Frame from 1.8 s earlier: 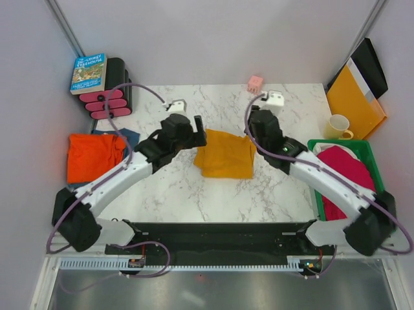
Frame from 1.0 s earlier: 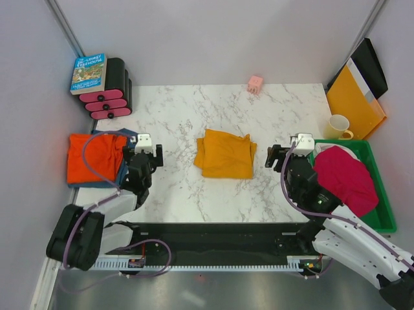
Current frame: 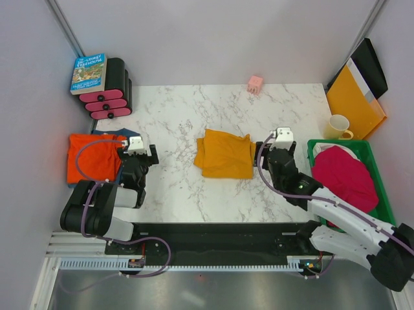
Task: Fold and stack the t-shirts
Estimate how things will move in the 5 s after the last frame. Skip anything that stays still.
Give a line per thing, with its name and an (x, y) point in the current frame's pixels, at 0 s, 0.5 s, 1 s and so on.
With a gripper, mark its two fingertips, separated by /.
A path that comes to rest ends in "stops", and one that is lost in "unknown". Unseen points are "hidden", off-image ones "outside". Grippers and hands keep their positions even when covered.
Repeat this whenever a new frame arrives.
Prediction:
robot's left gripper: (131, 148)/(152, 146) (132, 148)/(152, 146) (140, 144)/(160, 146) (141, 132)/(161, 137) (145, 154)/(164, 160) (149, 155)/(165, 160) (150, 156)/(166, 161) (150, 158)/(166, 163) (151, 159)/(167, 164) (159, 153)/(177, 156) (176, 153)/(191, 151)
robot's right gripper: (257, 150)/(277, 150) (243, 134)/(251, 135) (233, 147)/(233, 147) (233, 138)/(233, 138) (243, 132)/(243, 132) (232, 133)/(238, 133) (236, 142)/(236, 142) (234, 135)/(234, 135) (233, 135)/(233, 135) (222, 122)/(223, 122) (225, 156)/(225, 156)

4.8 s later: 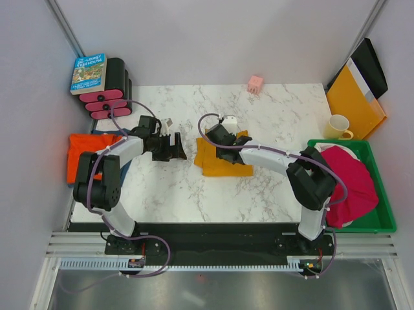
folded yellow t-shirt: (225, 154) (225, 154) (224, 154) (224, 155) (222, 155) (212, 151) (191, 144) (152, 138) (128, 142) (110, 146) (102, 150)
robot's left gripper: (170, 159)/(186, 158) (187, 151)/(202, 149) (198, 151)/(213, 150) (202, 156)/(214, 156) (205, 161)/(205, 161) (196, 152)/(196, 152) (179, 139)/(179, 139) (144, 135)/(144, 135) (114, 140)/(114, 140) (98, 144)/(98, 144) (76, 154)/(76, 154)
robot's right gripper: (225, 151)/(225, 151) (225, 158)/(225, 158) (223, 159)/(223, 159) (223, 160)/(223, 160) (222, 161)/(222, 161) (219, 138)/(227, 139) (230, 143)/(239, 144) (237, 150)/(245, 150) (239, 156)/(248, 155) (240, 160)/(249, 160) (240, 162)/(249, 162)

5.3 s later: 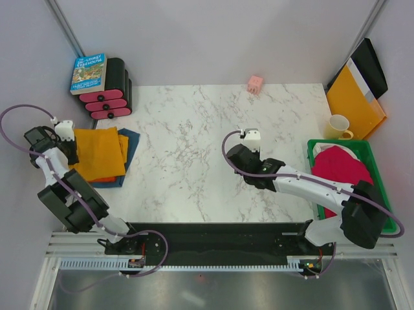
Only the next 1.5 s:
robot's left gripper: (76, 158)/(76, 158) (67, 161)/(88, 159) (86, 146)/(91, 146) (94, 157)/(94, 157)
robot's right gripper: (240, 163)/(248, 163) (238, 163)/(246, 163) (232, 167)/(240, 166) (232, 166)/(240, 166)

